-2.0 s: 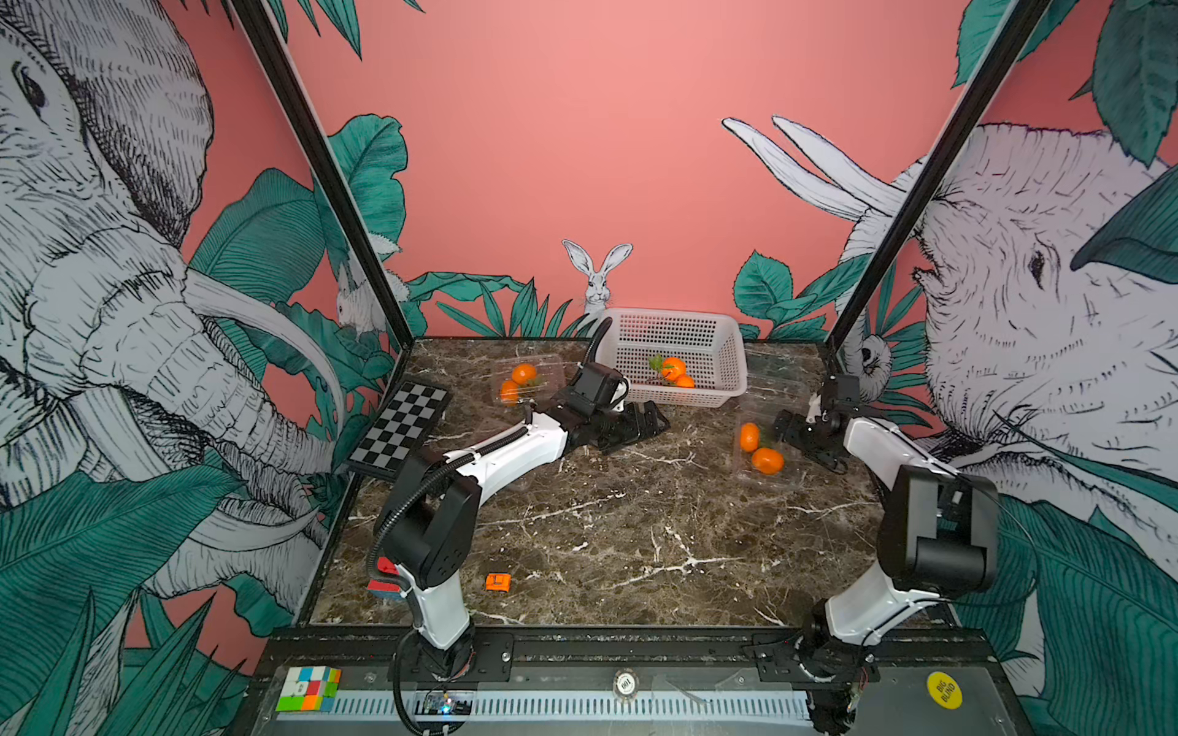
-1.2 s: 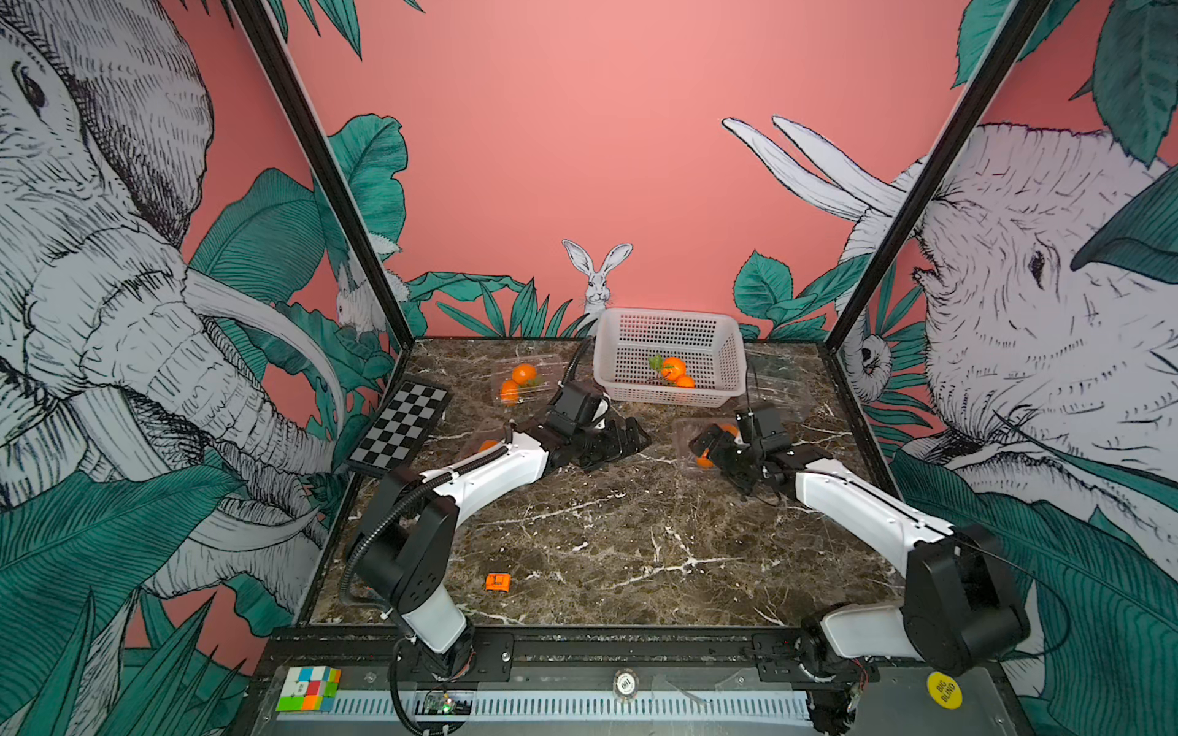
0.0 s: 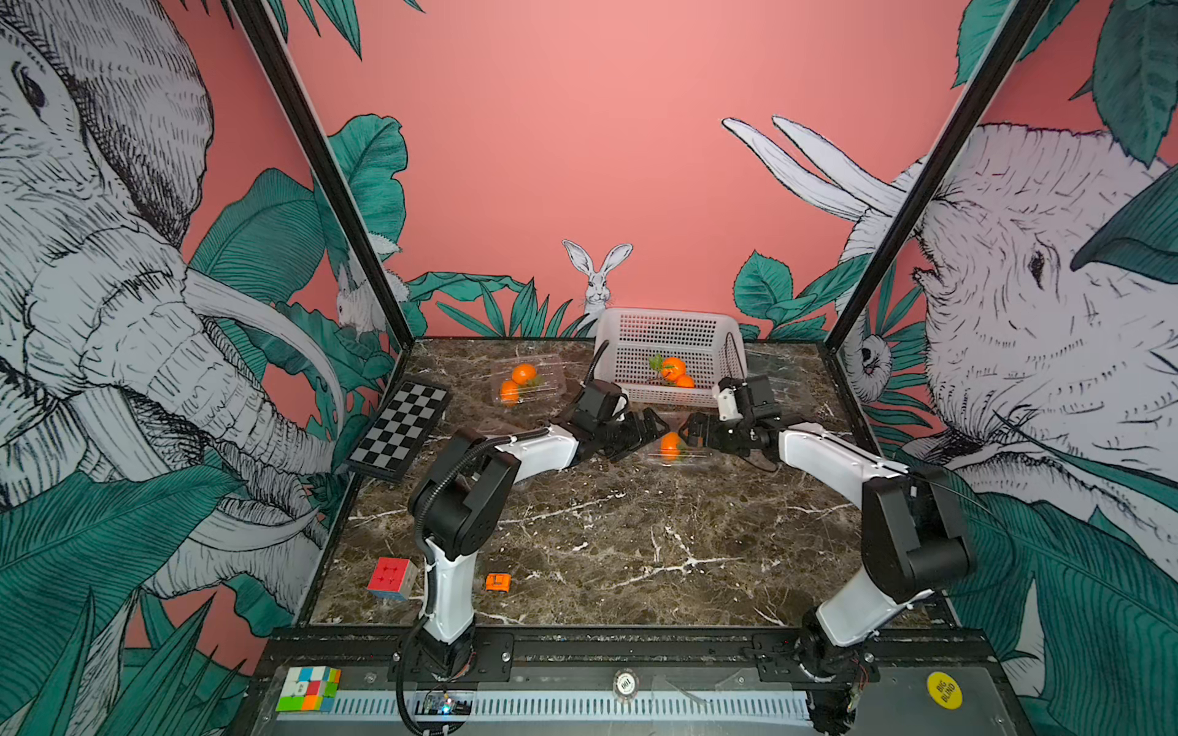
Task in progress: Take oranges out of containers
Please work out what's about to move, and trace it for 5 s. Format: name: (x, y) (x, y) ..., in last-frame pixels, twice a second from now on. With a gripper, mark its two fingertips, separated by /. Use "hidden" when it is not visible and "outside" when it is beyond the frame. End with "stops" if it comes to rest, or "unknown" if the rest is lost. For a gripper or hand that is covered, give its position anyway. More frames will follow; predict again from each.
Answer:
pair of oranges with leaves: (675, 440) (635, 440) stops
clear plastic clamshell container: (675, 442) (637, 443) stops
robot's left gripper: (637, 445)/(667, 428) (582, 437)/(614, 420) (593, 434)/(625, 419) (598, 434)/(628, 417) (597, 436)/(627, 418) (596, 441)/(626, 423) (596, 442)/(626, 424) (596, 442)/(625, 424) (597, 442)/(626, 423) (597, 438)/(626, 419) (600, 429)/(630, 410)
robot's right gripper: (680, 432)/(716, 440) (639, 445)/(674, 451) (654, 433)/(680, 453) (648, 418)/(667, 441) (649, 419)/(669, 442) (650, 418)/(669, 442) (651, 415)/(669, 439) (651, 414)/(668, 438) (651, 414)/(663, 443) (645, 411)/(651, 440) (648, 427)/(652, 452)

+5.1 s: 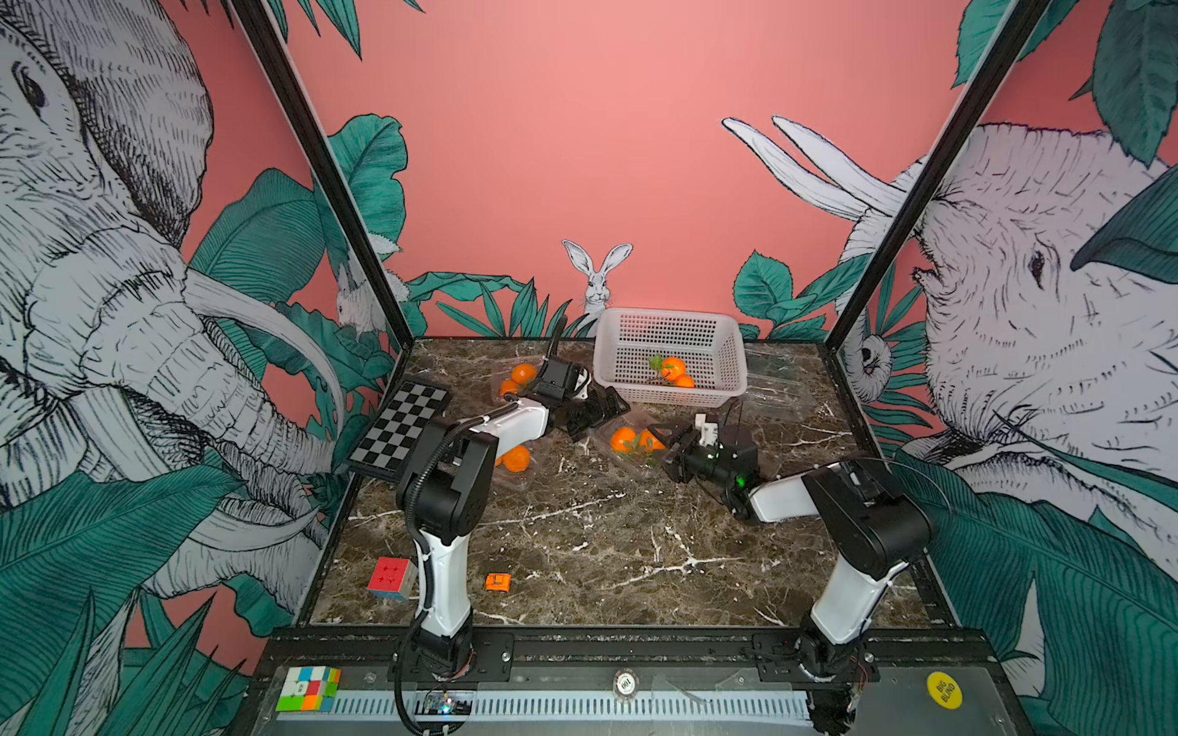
robot's left gripper: (600, 427)/(630, 409) (584, 426)/(615, 407) (590, 441)/(617, 418) (606, 465)/(630, 442) (606, 467)/(624, 441) (612, 469)/(625, 441) stops

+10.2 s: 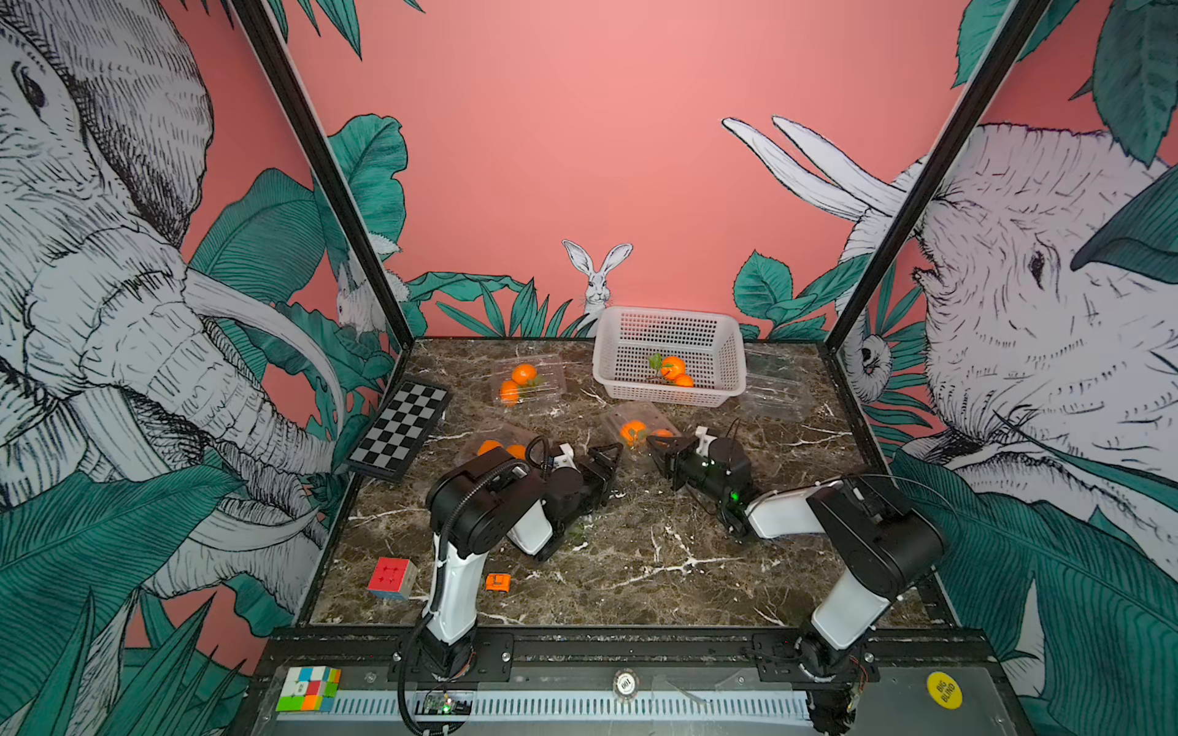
pair of oranges with leaves: (646, 436) (642, 433) (638, 429) (633, 428) (627, 432) (622, 434) (624, 435) (626, 436) (626, 437) (644, 451) (694, 479)
clear plastic clamshell container: (642, 434) (639, 431) (635, 429) (631, 428) (627, 429) (624, 431) (626, 431) (628, 431) (628, 431) (648, 441) (694, 463)
robot's left gripper: (615, 475)/(622, 448) (617, 474)/(624, 448) (617, 475)/(625, 449) (615, 482)/(625, 458) (613, 486)/(624, 462) (613, 487)/(624, 464) (605, 487)/(624, 461) (561, 473)/(593, 448) (581, 447)/(612, 428) (600, 444)/(630, 425) (663, 453)/(694, 437)
robot's right gripper: (647, 438)/(646, 446) (637, 430)/(636, 438) (633, 427)/(632, 435) (640, 420)/(637, 428) (645, 414)/(641, 422) (646, 396)/(640, 406) (670, 383)/(664, 405) (674, 381)/(686, 414) (654, 454)/(674, 464) (667, 459)/(676, 462) (745, 486)/(753, 490)

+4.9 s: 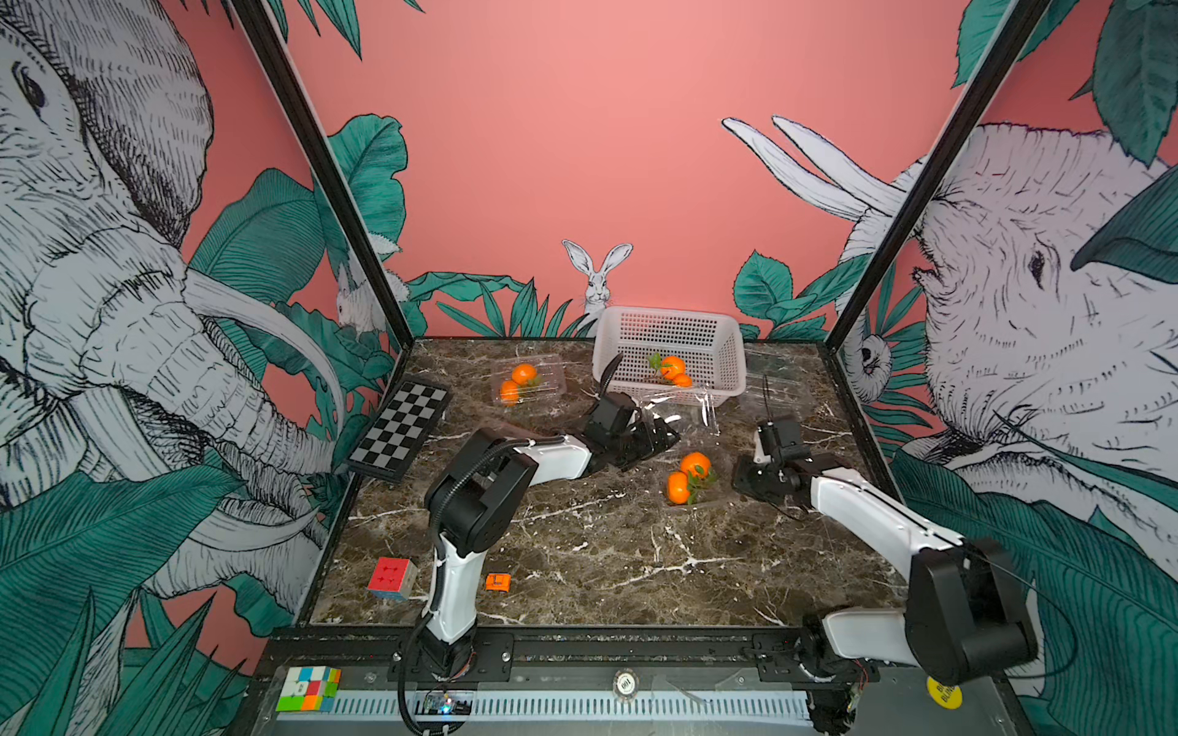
pair of oranges with leaves: (688, 478) (715, 484) (742, 489) (753, 491) (751, 493) (747, 492) (743, 487) (750, 476) (762, 459) (759, 431) (717, 389)
clear plastic clamshell container: (688, 462) (718, 469) (747, 476) (758, 478) (758, 479) (757, 482) (757, 485) (760, 483) (766, 478) (773, 470) (772, 466)
robot's left gripper: (649, 454)/(680, 438) (702, 448)/(735, 434) (711, 447)/(745, 435) (688, 458)/(721, 446) (701, 479)/(731, 463) (713, 477)/(742, 458) (718, 475)/(747, 457) (725, 469)/(753, 450) (715, 468)/(745, 450) (690, 434)/(720, 416) (643, 381)/(675, 364)
robot's right gripper: (733, 481)/(741, 484) (781, 508)/(788, 512) (793, 490)/(812, 502) (762, 488)/(783, 499) (759, 511)/(779, 521) (747, 503)/(763, 512) (746, 498)/(755, 505) (754, 492)/(756, 493) (765, 468)/(766, 469) (774, 440)/(776, 441) (743, 378)/(744, 379)

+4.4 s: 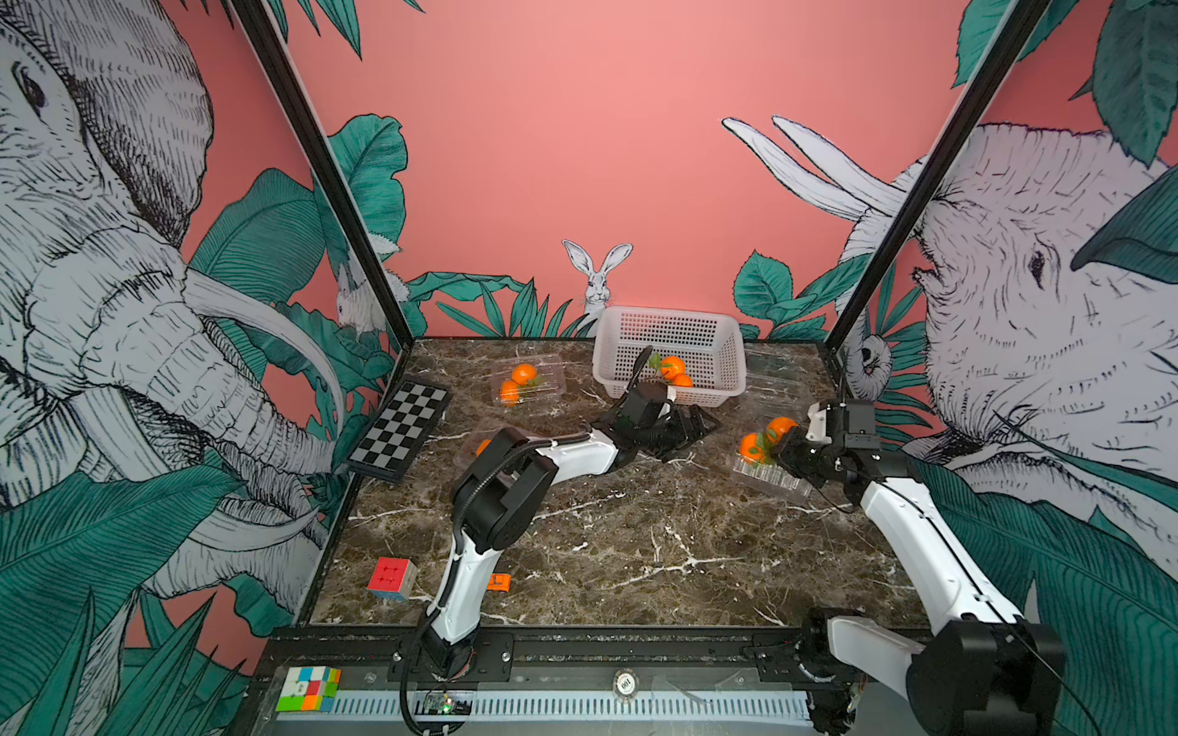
pair of oranges with leaves: (768, 440) (725, 398) (683, 355) (653, 346) (636, 353) stops
clear plastic clamshell container: (501, 460) (501, 460) (501, 460) (501, 460) (501, 460) (501, 460) (501, 460) (507, 460) (544, 460) (589, 467) (603, 475)
orange: (490, 453) (490, 453) (490, 453) (490, 453) (490, 453) (490, 453) (490, 453) (496, 453) (533, 453) (580, 456) (596, 463)
orange: hidden hidden (515, 458) (515, 458) (515, 458) (515, 458) (515, 458) (522, 458) (560, 460) (601, 474) (613, 483)
robot's left gripper: (692, 444)/(721, 425) (658, 390)/(691, 374) (616, 378)/(648, 359) (597, 403)/(628, 383) (588, 410)/(622, 393) (552, 412)/(594, 402) (447, 424)/(489, 406) (467, 448)/(503, 427) (511, 438)/(545, 419) (578, 428)/(614, 417) (581, 442)/(616, 429)
robot's right gripper: (773, 450)/(774, 451) (755, 393)/(756, 394) (685, 342)/(686, 343) (651, 351)/(653, 352) (648, 340)/(660, 348) (656, 330)/(690, 347) (601, 441)/(642, 440) (536, 464)/(577, 463) (560, 459)/(598, 464) (623, 447)/(660, 457) (644, 445)/(683, 444)

